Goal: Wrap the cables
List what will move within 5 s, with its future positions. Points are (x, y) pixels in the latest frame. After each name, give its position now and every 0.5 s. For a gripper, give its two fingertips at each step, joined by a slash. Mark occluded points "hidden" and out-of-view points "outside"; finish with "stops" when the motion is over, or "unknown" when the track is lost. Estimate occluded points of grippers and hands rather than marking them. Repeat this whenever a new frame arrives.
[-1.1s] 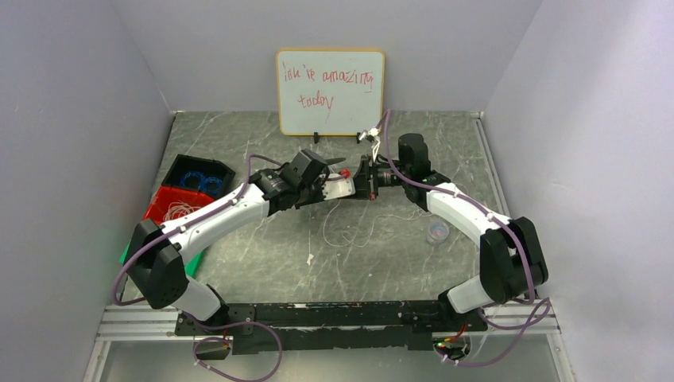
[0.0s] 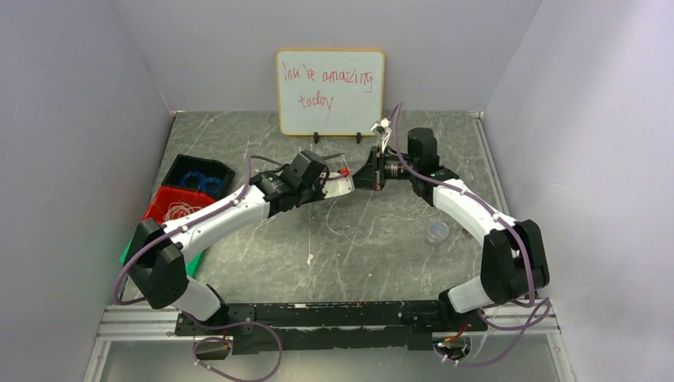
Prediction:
thin white cable: (343, 211) (345, 212) (346, 213) (347, 214) (349, 215) (350, 216) (351, 216) (352, 217) stops
robot's right gripper: (344, 184)/(344, 184) (340, 180)/(340, 180) (338, 189)/(338, 189) (338, 191)/(338, 191) (338, 189)/(338, 189) (338, 189)/(338, 189) (338, 197)/(338, 197) stops

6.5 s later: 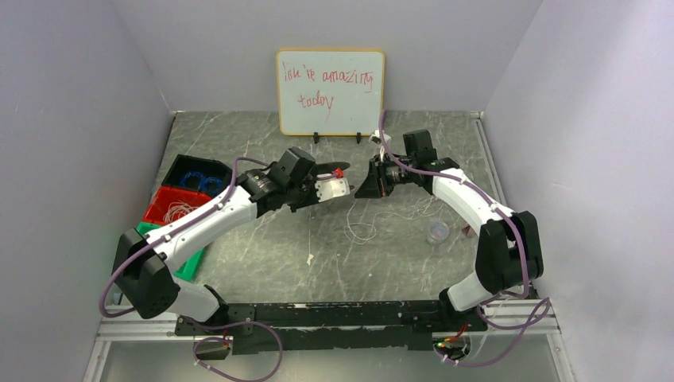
thin white cable: (360, 223) (357, 222) (355, 222) (352, 222) (349, 222) (346, 221) (344, 221) (341, 221) (338, 221) (335, 220) (332, 220)
robot's left gripper: (308, 195)/(308, 196) (309, 203)/(309, 203) (304, 214)/(304, 214) (304, 216)/(304, 216) (304, 214)/(304, 216) (300, 174)/(306, 205) (287, 147)/(302, 159) (311, 165)/(322, 170) (322, 169)/(332, 174) stops
robot's right gripper: (356, 195)/(358, 193) (361, 193)/(367, 187) (354, 182)/(359, 171) (339, 196)/(341, 185) (337, 194)/(337, 194) (345, 192)/(345, 192) (347, 178)/(347, 177) stops

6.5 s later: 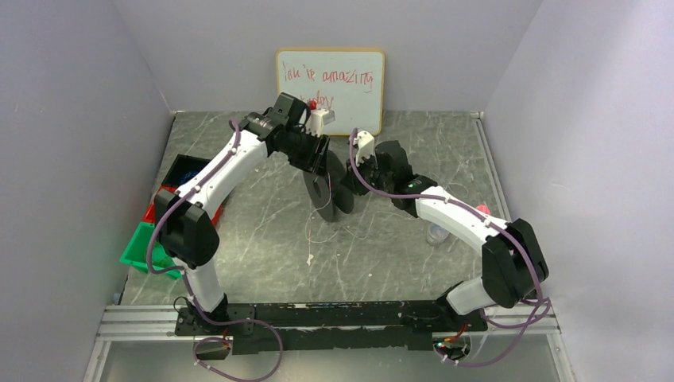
thin white cable: (324, 219) (322, 217) (319, 214) (320, 210) (320, 206) (321, 203) (323, 201) (322, 207) stops
robot's left gripper: (315, 171)/(326, 175) (312, 172)/(319, 175) (313, 171)/(315, 172) (311, 169)/(321, 176) (309, 164)/(322, 175) (304, 149)/(317, 158) (309, 149)/(321, 157) (311, 148)/(323, 155) (339, 162)/(350, 172) (340, 168)/(351, 177) (336, 172)/(345, 178)
robot's right gripper: (341, 181)/(343, 179) (336, 190)/(340, 186) (331, 204)/(335, 196) (345, 206)/(347, 191) (348, 195)/(346, 177) (343, 187)/(339, 170) (342, 180)/(339, 173) (347, 197)/(347, 197) stops

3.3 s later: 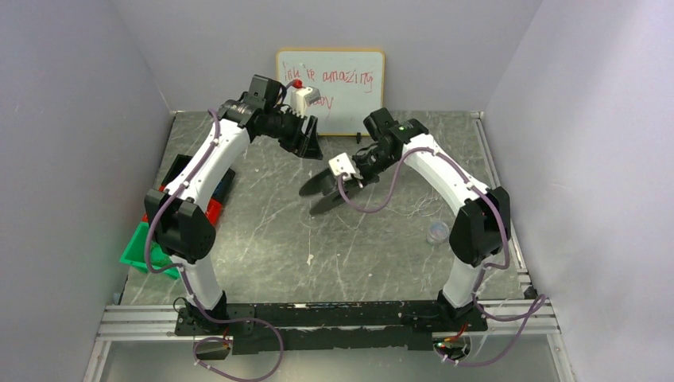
black spool: (330, 191) (330, 197) (330, 198) (330, 198) (330, 200) (330, 203) stops
thin white cable: (323, 201) (324, 209) (324, 211) (323, 211) (325, 211) (325, 214) (327, 218) stops
robot's left gripper: (310, 150)/(322, 157) (324, 151)/(336, 160) (341, 166)/(352, 175) (338, 171)/(347, 178) (336, 174)/(344, 180) (324, 155)/(339, 169) (332, 148)/(340, 169) (342, 162)/(344, 181) (345, 172)/(346, 187) stops
robot's right gripper: (346, 188)/(345, 187) (348, 200)/(347, 200) stops

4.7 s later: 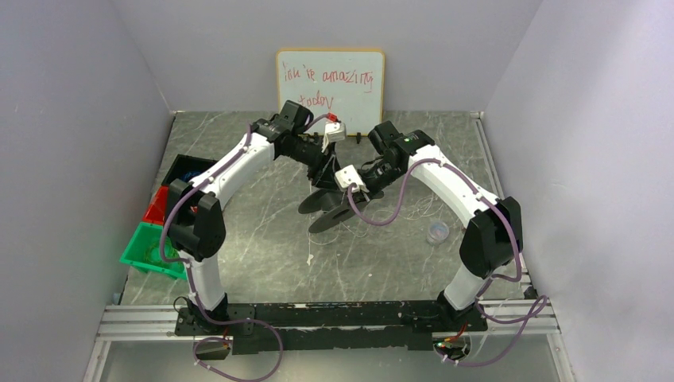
robot's left gripper: (343, 179)/(343, 190) (343, 170)/(345, 184) (350, 168)/(351, 182) (347, 177)/(350, 188) (345, 179)/(346, 183) (344, 177)/(345, 179) (340, 177)/(341, 178) (328, 163)/(340, 179) (340, 158)/(346, 183) (344, 174)/(346, 193) (343, 180)/(344, 195)

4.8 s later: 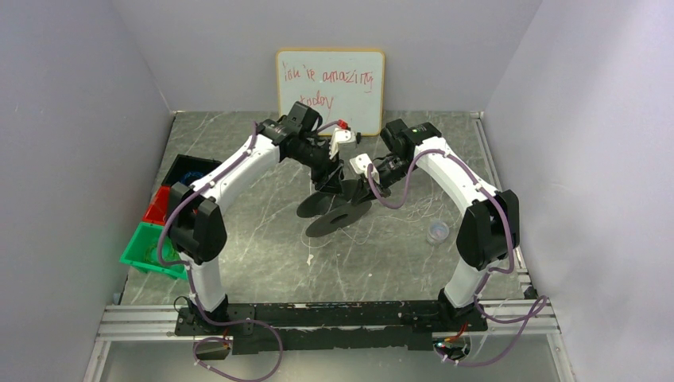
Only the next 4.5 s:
black spool: (334, 208) (335, 207) (336, 205) (325, 195) (309, 177) (285, 164) (282, 166) (290, 165) (301, 161) (303, 155)
thin white cable: (334, 222) (332, 218) (330, 214) (317, 211) (306, 197) (285, 175) (282, 172) (287, 167) (291, 162) (290, 154)
robot's left gripper: (343, 179)/(344, 194) (341, 183)/(343, 193) (342, 182)/(342, 182) (323, 170)/(323, 171) (304, 151)/(304, 151) (264, 137)/(264, 137) (265, 142)/(266, 142) (277, 139)/(277, 139) (287, 137)/(288, 137) (288, 132)/(289, 132)
robot's right gripper: (352, 205)/(352, 205) (352, 205)/(352, 205) (351, 199)/(351, 199) (365, 188)/(363, 169) (356, 197)/(358, 176) (346, 187)/(351, 166) (343, 186)/(347, 166) (344, 211)/(343, 190) (334, 217)/(333, 198) (346, 230)/(342, 214)

